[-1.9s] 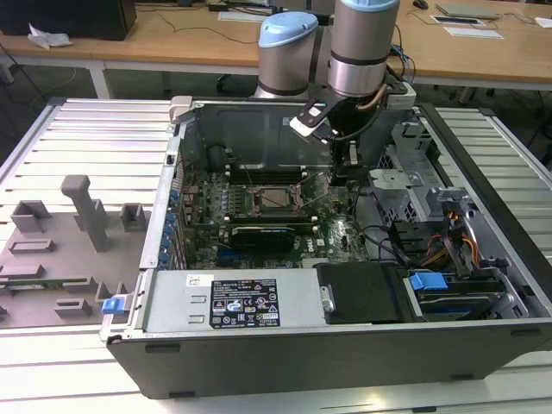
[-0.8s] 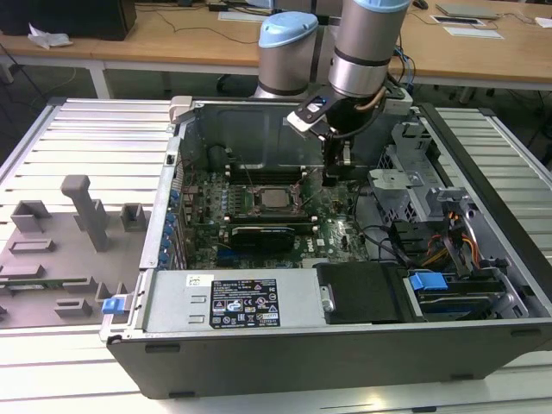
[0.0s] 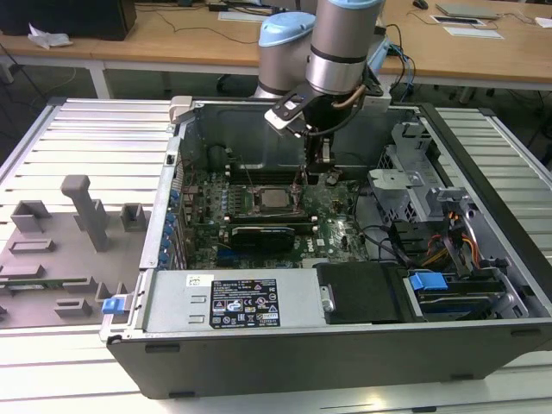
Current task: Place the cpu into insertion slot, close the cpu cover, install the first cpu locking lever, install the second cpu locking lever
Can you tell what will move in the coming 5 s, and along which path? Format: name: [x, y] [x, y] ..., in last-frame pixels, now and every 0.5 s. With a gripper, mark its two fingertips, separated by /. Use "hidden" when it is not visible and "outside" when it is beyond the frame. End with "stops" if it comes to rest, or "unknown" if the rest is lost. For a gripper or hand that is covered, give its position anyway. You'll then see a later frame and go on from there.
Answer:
metal CPU socket cover: [294, 192] [284, 197] [278, 199] stops
metal CPU locking lever: [301, 194] [297, 194] [293, 194] [289, 195] [285, 197] [283, 198] stops
gripper: [311, 183]/[311, 183] [305, 182]/[305, 182] [300, 182]/[300, 182] [293, 183]/[293, 182] [285, 186]/[285, 186] [280, 189]/[280, 188] stops

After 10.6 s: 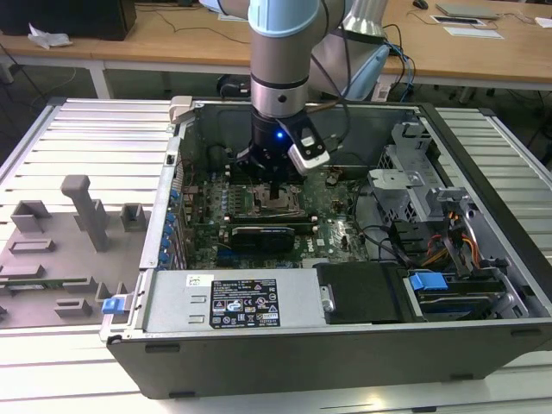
gripper: [275, 197]/[275, 197] [272, 198]/[272, 198] [268, 198]/[267, 198] [264, 199]/[264, 199] [261, 202]/[261, 202] [261, 203]/[261, 203] [264, 203]/[264, 203] [265, 202]/[264, 202] [266, 197]/[265, 197] [278, 192]/[277, 193] [278, 188]/[278, 188]

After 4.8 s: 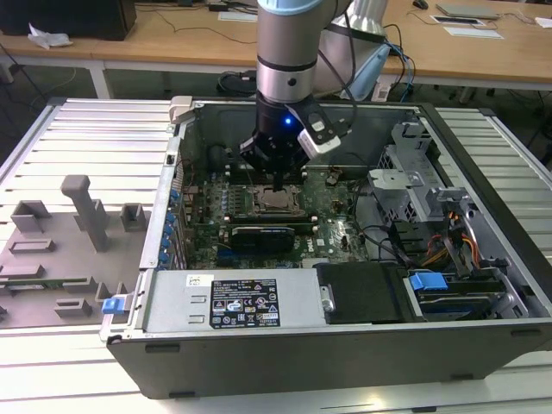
gripper: [278, 189]/[278, 189] [278, 188]/[278, 188] [278, 188]/[278, 188] [278, 188]/[278, 188] [278, 188]/[278, 188] [279, 182]/[278, 182] [278, 182]/[278, 182] [276, 182]/[276, 182] [271, 182]/[271, 182] [267, 182]/[266, 182] [262, 182]/[261, 182]

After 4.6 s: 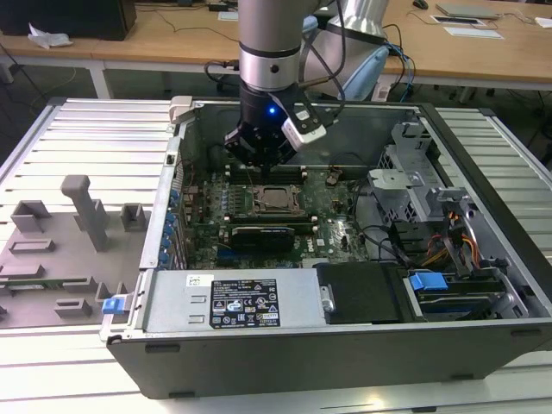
gripper: [266, 182]/[265, 182] [260, 182]/[260, 182] [256, 182]/[255, 182] [251, 182]/[251, 183] [247, 182]/[247, 182] [247, 179]/[247, 179] [242, 175]/[242, 175] [239, 173]/[239, 173] [237, 168]/[237, 168] stops

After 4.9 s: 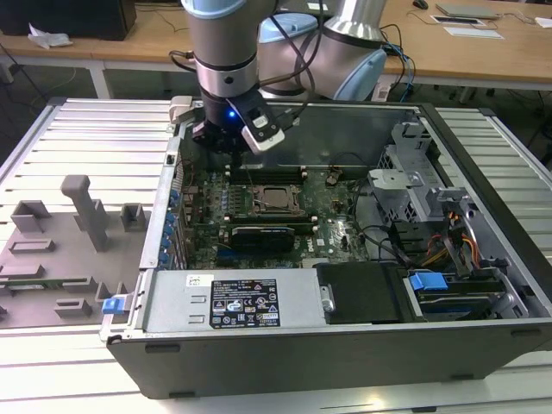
metal CPU locking lever: [249, 177] [255, 177] [261, 178] [266, 178] [271, 179] stops
gripper: [238, 165]/[238, 165] [244, 165]/[244, 165] [253, 166]/[253, 166] [264, 168]/[263, 168] [272, 169]/[271, 169] [276, 169]/[275, 169] [277, 172]/[277, 172] stops

